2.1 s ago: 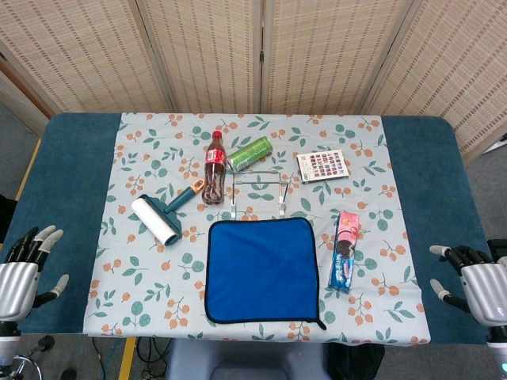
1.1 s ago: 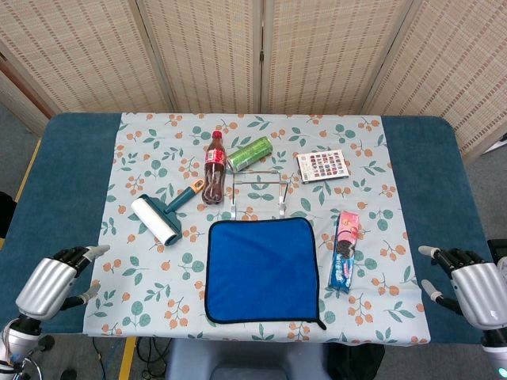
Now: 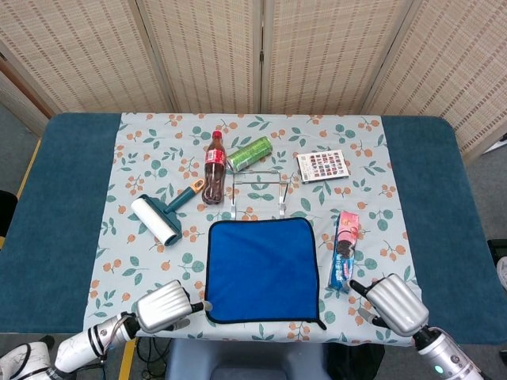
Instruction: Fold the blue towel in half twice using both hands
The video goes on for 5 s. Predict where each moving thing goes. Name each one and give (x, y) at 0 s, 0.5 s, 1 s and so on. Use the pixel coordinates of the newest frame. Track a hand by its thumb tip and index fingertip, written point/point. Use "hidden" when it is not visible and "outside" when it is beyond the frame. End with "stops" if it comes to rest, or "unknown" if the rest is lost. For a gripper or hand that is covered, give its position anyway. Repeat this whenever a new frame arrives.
left robot hand: (188, 322)/(210, 307) (202, 325)/(222, 314) (208, 323)/(228, 312) (212, 319)/(228, 310) (216, 315)/(227, 310) (220, 314)/(228, 311) (221, 313)/(229, 310) (222, 313)/(230, 310) (222, 313)/(229, 310) (221, 311)/(228, 309) (219, 308)/(227, 306)
right robot hand: (360, 310)/(346, 285) (358, 314)/(344, 288) (357, 316)/(343, 289) (357, 315)/(344, 289) (355, 315)/(341, 291) (345, 321)/(330, 301) (329, 329)/(317, 313) (322, 324)/(312, 311) (316, 319)/(308, 308) (310, 314)/(305, 306) (307, 311)/(304, 305)

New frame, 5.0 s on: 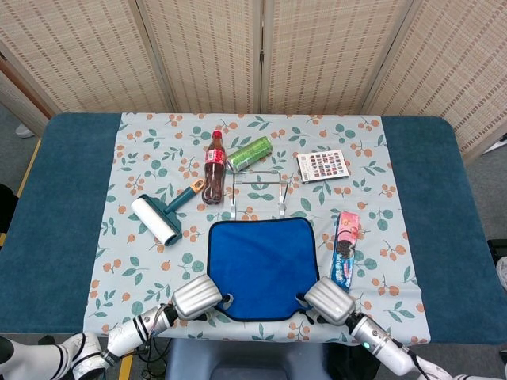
blue and grey towel: (262, 268) (262, 264) (261, 253) (262, 247) (263, 245) stops
left robot hand: (219, 308)/(227, 306) (217, 298)/(224, 295) (221, 272)/(227, 268) (221, 249)/(225, 243) (218, 235)/(222, 229) (216, 228)/(218, 221) (215, 228)/(220, 218) (213, 230)/(221, 214) (209, 231)/(217, 212) (195, 229)/(202, 208) (180, 238)/(189, 215)
right robot hand: (307, 311)/(304, 305) (307, 300)/(305, 294) (309, 277)/(307, 269) (308, 260)/(308, 252) (308, 249)/(307, 241) (307, 243)/(305, 235) (304, 236)/(301, 228) (302, 233)/(296, 219) (306, 237)/(294, 210) (324, 249)/(312, 224) (326, 261)/(319, 253)

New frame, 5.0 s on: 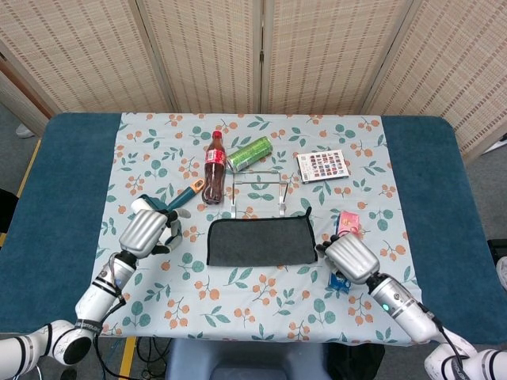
pink and blue Oreo box: (344, 251) (344, 251) (358, 247) (381, 240) (375, 245) stops
left robot hand: (180, 238)/(189, 215) (174, 249)/(185, 225) (175, 250)/(186, 228) (175, 252)/(185, 230) (170, 249)/(179, 227) (165, 251)/(175, 226) (162, 249)/(171, 226) (162, 248)/(170, 226) (162, 248)/(169, 226) (160, 247)/(168, 225) (154, 246)/(162, 221)
right robot hand: (326, 261)/(319, 253) (318, 273)/(310, 266) (335, 273)/(328, 263) (369, 268)/(365, 256) (360, 272)/(342, 245) (330, 250)/(317, 230) (322, 246)/(306, 226) (316, 245)/(300, 227) (311, 244)/(295, 228) (306, 241)/(293, 228) (302, 233)/(288, 219)

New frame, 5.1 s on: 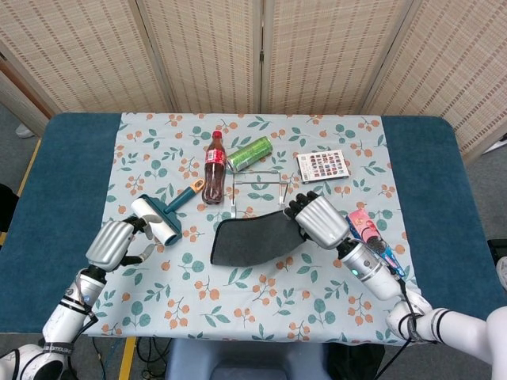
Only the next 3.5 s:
blue and grey towel: (260, 237) (272, 208) (259, 192) (254, 180) (254, 181) (252, 198) stops
left robot hand: (153, 246)/(161, 220) (148, 247)/(155, 221) (144, 249)/(152, 223) (140, 252)/(148, 226) (140, 251)/(147, 226) (136, 249)/(144, 223) (117, 242)/(124, 215) (86, 245)/(88, 216)
right robot hand: (301, 232)/(288, 217) (285, 196)/(273, 175) (273, 172)/(263, 151) (269, 153)/(262, 132) (269, 142)/(261, 118) (275, 144)/(263, 107) (348, 174)/(342, 149) (426, 230)/(425, 213)

